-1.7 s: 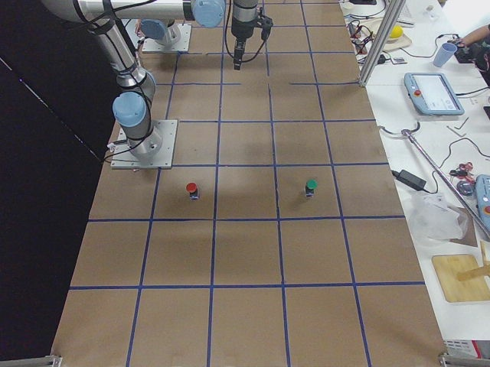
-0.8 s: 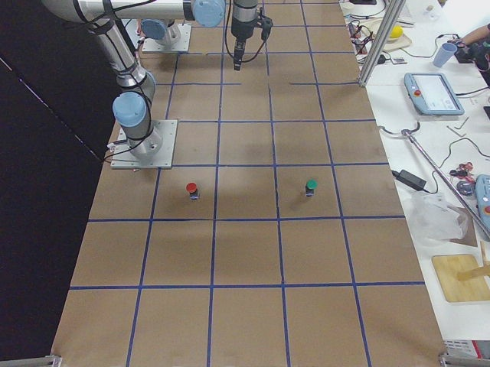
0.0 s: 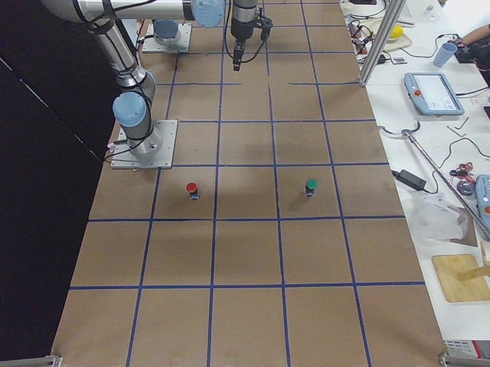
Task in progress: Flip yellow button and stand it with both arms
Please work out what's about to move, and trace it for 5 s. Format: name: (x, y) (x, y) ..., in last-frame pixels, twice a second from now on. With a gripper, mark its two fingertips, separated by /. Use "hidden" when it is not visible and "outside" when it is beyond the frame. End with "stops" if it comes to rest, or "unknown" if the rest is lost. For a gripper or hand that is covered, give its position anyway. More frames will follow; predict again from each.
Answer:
robot's left gripper: outside outside/(248, 3) (251, 3)/(244, 9) (251, 8)/(244, 13) (249, 12)/(245, 15) (249, 12)/(246, 14) (252, 12)/(250, 13) (248, 14)/(246, 11) (247, 6)/outside outside outside
robot's right gripper: (240, 56)/(236, 70) (240, 56)/(236, 71) (240, 56)/(237, 70) (241, 56)/(237, 70) (241, 56)/(237, 71) (241, 57)/(238, 71) (241, 57)/(238, 72) (249, 63)/(243, 78) (267, 44)/(253, 60) (273, 21)/(254, 36) (272, 0)/(251, 14)

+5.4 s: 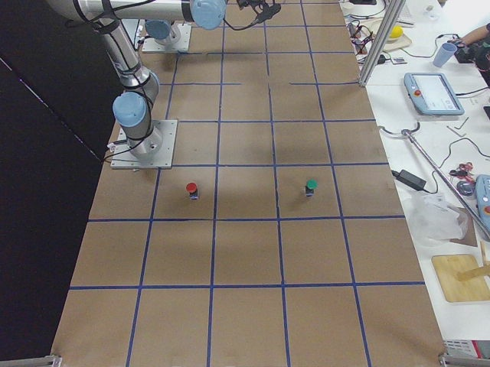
robot's left gripper: outside outside outside outside outside outside (245, 8)/outside (252, 14)/(251, 9) (254, 6)/(254, 11) outside outside
robot's right gripper: outside/(248, 6) outside/(246, 3) outside/(246, 2) outside/(250, 0) outside/(250, 0) outside/(251, 2) (265, 19)/(256, 25) (263, 62)/(256, 70) (258, 112)/(257, 121) (256, 145)/(258, 154) (257, 164)/(261, 173)

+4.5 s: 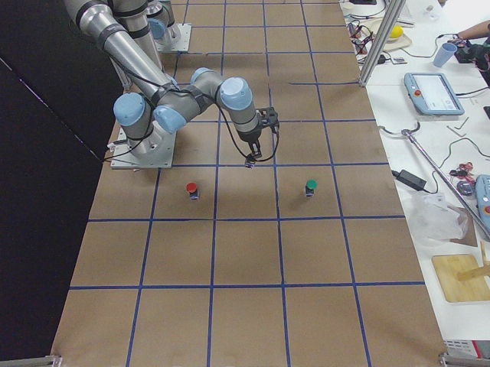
yellow push button: (251, 160) (253, 168) (255, 176) (257, 185) (256, 186) stops
robot's left gripper: outside/(257, 0) outside outside outside outside outside outside stops
robot's right gripper: (256, 143)/(258, 152) (257, 163)/(261, 171) (258, 174)/(262, 182) (257, 176)/(261, 184) (256, 177)/(259, 186) (255, 177)/(259, 185) (254, 175)/(258, 186) (251, 171)/(258, 191) (259, 150)/(261, 172) (272, 94)/(268, 114) (262, 55)/(258, 70)

